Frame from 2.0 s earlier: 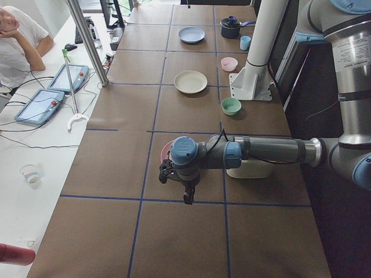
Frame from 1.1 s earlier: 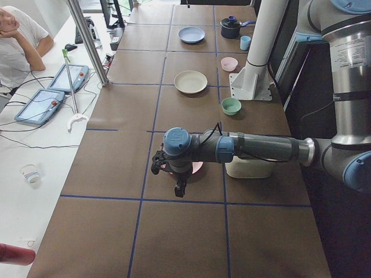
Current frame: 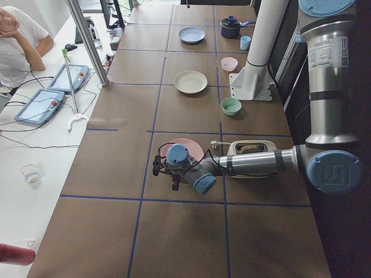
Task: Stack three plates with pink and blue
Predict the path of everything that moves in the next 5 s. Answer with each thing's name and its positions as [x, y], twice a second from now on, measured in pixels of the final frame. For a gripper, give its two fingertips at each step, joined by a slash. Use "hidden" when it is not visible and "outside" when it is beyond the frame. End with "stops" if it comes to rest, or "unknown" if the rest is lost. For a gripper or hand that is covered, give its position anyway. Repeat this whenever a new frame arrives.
pink plate: [182, 156] [182, 152] [183, 148] [180, 130] [174, 96] [177, 86] [183, 84] [188, 82] stops
robot's left gripper: [176, 186]/[178, 169] [182, 182]/[183, 166] [183, 174]/[183, 172] [178, 148]/[178, 147] [173, 112]/[173, 111] [185, 91]/[185, 90] [195, 91]/[194, 90] [195, 91]/[195, 91] [188, 97]/[188, 89] [167, 123]/[172, 111] [171, 173]/[177, 156]

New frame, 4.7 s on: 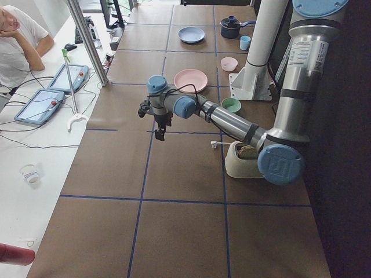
blue plate: [191, 35] [191, 35] [191, 35] [191, 35] [190, 35] [189, 36] [186, 42] [182, 51] [183, 62] [191, 75] [191, 78]
robot's left gripper: [163, 139]/[170, 126] [180, 189]/[185, 169] [193, 205]/[195, 184] [192, 204]/[194, 182] stops
robot's right gripper: [188, 15]/[187, 12] [185, 15]/[185, 12] [185, 23]/[186, 20] [187, 35]/[188, 32] [192, 37]/[193, 36] [192, 37]/[193, 36] [189, 36]/[189, 36] [185, 45]/[185, 45] [188, 61]/[188, 61] [195, 71]/[195, 71] [192, 70]/[193, 69]

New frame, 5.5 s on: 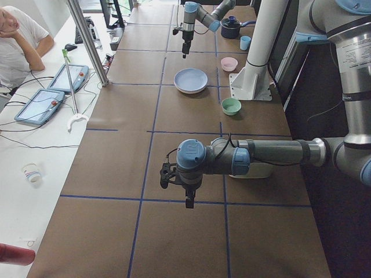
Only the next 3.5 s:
robot's right gripper: [185, 63]/[188, 59] [172, 39]/[173, 35] [179, 20]/[177, 16] [188, 15]/[187, 11] [190, 13]/[189, 9] stops

